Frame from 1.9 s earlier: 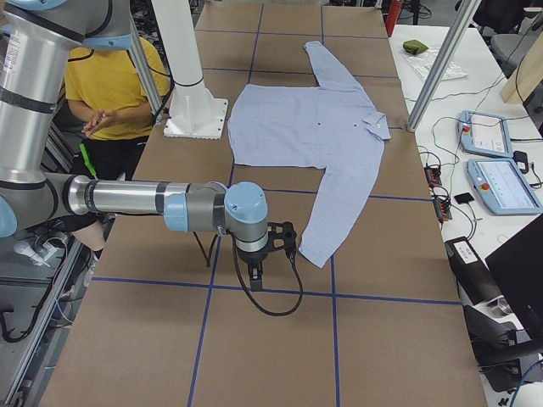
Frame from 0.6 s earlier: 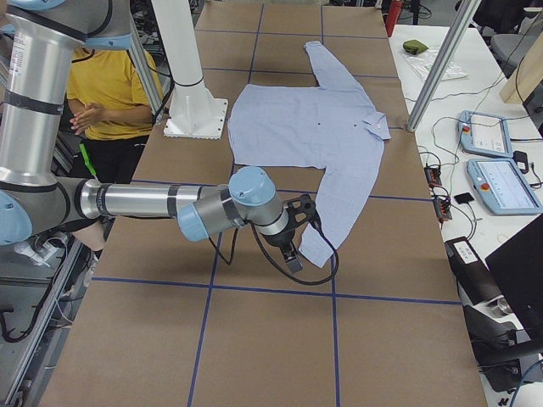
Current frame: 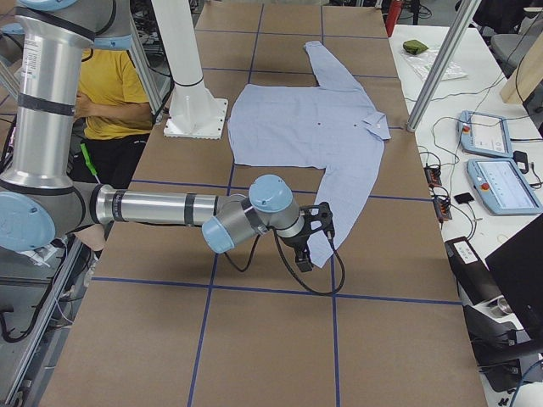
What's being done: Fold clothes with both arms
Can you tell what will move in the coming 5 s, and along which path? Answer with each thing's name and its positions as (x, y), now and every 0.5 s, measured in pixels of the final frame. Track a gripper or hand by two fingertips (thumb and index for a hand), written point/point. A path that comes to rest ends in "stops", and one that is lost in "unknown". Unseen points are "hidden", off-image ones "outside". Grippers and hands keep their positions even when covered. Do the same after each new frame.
light blue shirt: (317, 138) (317, 138) (317, 138) (317, 138) (317, 138) (317, 138) (317, 136) (317, 135) (315, 130) (314, 125) (313, 124)
human hand on the left: (81, 96)/(71, 110) outside outside outside outside (60, 88)/(50, 97) (63, 83)/(52, 92) (65, 78)/(55, 87) (67, 77)/(56, 85) (67, 78)/(55, 85) (69, 75)/(56, 80)
human hand on the right: (78, 92)/(66, 105) outside outside outside outside (62, 89)/(50, 101) (64, 84)/(52, 96) (67, 79)/(54, 90) (72, 79)/(55, 90) (79, 81)/(55, 91) (80, 78)/(57, 85)
robot's right gripper: (305, 238)/(310, 267) (311, 236)/(308, 261) (308, 242)/(302, 263) (307, 242)/(302, 259) (306, 242)/(302, 257) (305, 244)/(302, 254) (305, 245)/(305, 246) (324, 214)/(324, 215) (350, 147)/(350, 148) (347, 106)/(347, 106) (341, 102)/(341, 102)

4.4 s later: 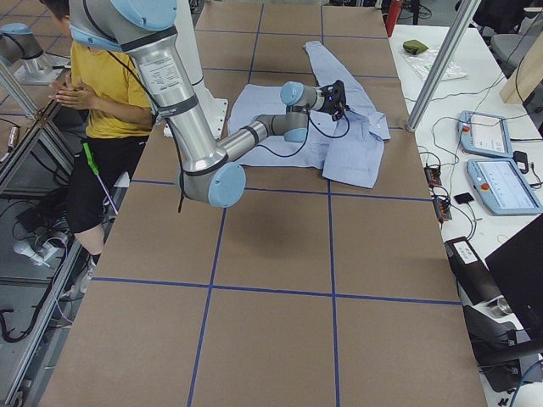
human hand on the left: (67, 78)/(55, 86) (68, 76)/(56, 81) (70, 74)/(57, 75) (71, 71)/(58, 70) (65, 69)/(55, 75) (64, 68)/(54, 75) (67, 66)/(55, 71) (71, 65)/(56, 67) (72, 63)/(60, 62) stops
human hand on the right: (79, 81)/(54, 92) (80, 78)/(56, 87) (81, 75)/(58, 81) (81, 72)/(60, 75) (81, 70)/(57, 78) (80, 68)/(55, 78) (79, 68)/(55, 76) (78, 67)/(56, 74) (83, 64)/(62, 67) (87, 62)/(66, 61) outside
robot's left gripper: outside outside outside outside outside outside outside outside outside (323, 1)/(316, 8) (316, 17)/(312, 22)
robot's right gripper: (348, 110)/(348, 110) (342, 100)/(342, 101) (340, 106)/(340, 106) (338, 105)/(338, 105) (339, 98)/(339, 98) (337, 93)/(337, 94) (335, 83)/(337, 86) (343, 78)/(345, 86) (353, 88)/(354, 100) (351, 121)/(357, 136) (344, 165)/(354, 186)

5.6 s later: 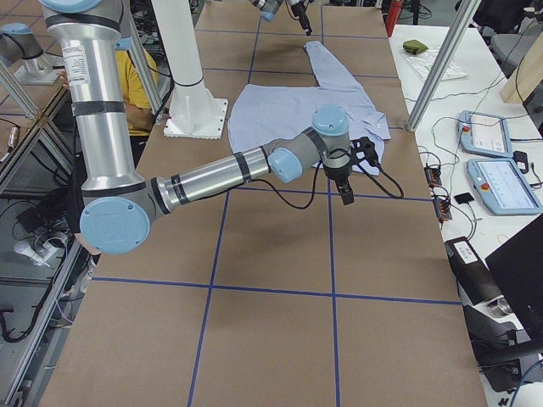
human hand on the left: (65, 72)/(59, 74) (54, 66)/(42, 65) outside outside outside outside outside outside outside outside outside
robot's left gripper: (310, 36)/(309, 39) (309, 42)/(309, 44) (309, 45)/(308, 47) (309, 47)/(309, 47) (310, 46)/(310, 46) (320, 41)/(320, 41) (334, 47)/(334, 47) (338, 67)/(338, 67) (333, 89)/(333, 89) (321, 114)/(321, 114) (317, 129)/(317, 129)

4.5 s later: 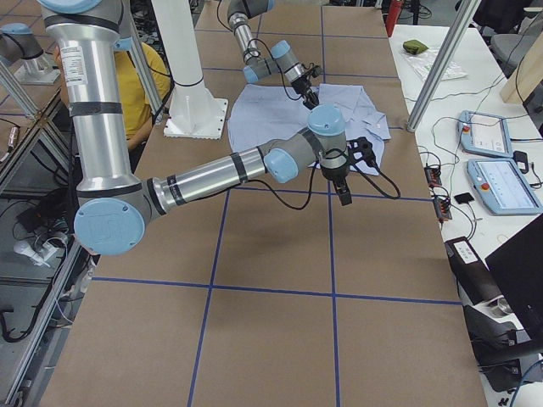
robot's left gripper: (321, 116)/(321, 116) (317, 129)/(317, 130) (311, 128)/(304, 135) (305, 114)/(295, 121) (294, 84)/(284, 90) (277, 75)/(272, 81) (260, 79)/(257, 86) (253, 82)/(251, 89) (252, 84)/(251, 90) stops
robot's right gripper: (336, 180)/(345, 203) (336, 180)/(345, 203) (335, 180)/(345, 203) (326, 163)/(331, 185) (292, 137)/(291, 157) (261, 135)/(257, 153) (255, 134)/(251, 152) stops

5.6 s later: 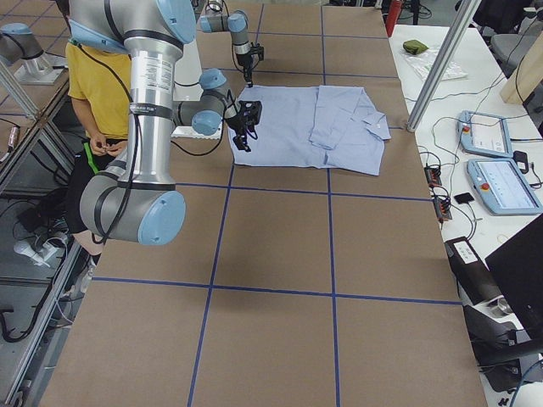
robot's right gripper: (253, 133)/(249, 151) (252, 133)/(249, 151) (251, 138)/(247, 155) (246, 140)/(240, 157) (244, 152)/(240, 164) (240, 157)/(236, 168) (238, 160)/(236, 168) (237, 162)/(235, 169) (238, 161)/(237, 165) (240, 161)/(239, 166) (241, 164)/(241, 164)

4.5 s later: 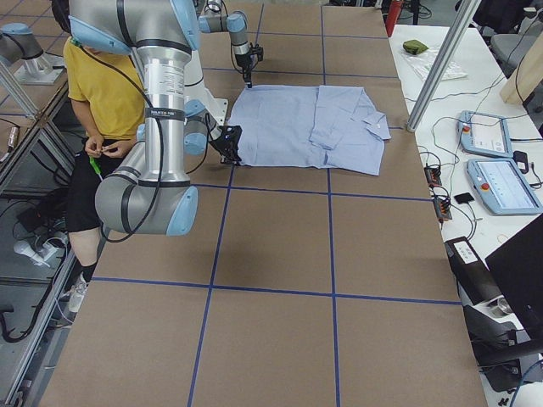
light blue shirt: (307, 128) (308, 128) (307, 128) (300, 124) (293, 120) (292, 119) (302, 121) (305, 123) (309, 125) stops
robot's left gripper: (251, 89)/(251, 89) (251, 89)/(251, 89) (250, 89)/(250, 89) (247, 75)/(246, 76) (234, 40)/(234, 40) (254, 52)/(254, 53) (299, 51)/(299, 51) (325, 58)/(325, 58) (331, 76)/(331, 76) (332, 82)/(331, 82) (330, 83)/(330, 83)
robot's right gripper: (240, 162)/(239, 166) (241, 164)/(241, 164) (243, 159)/(243, 159) (237, 146)/(237, 147) (222, 118)/(222, 118) (248, 119)/(248, 119) (296, 117)/(296, 117) (329, 128)/(329, 128) (337, 150)/(337, 150) (340, 155)/(340, 155) (346, 153)/(346, 154)

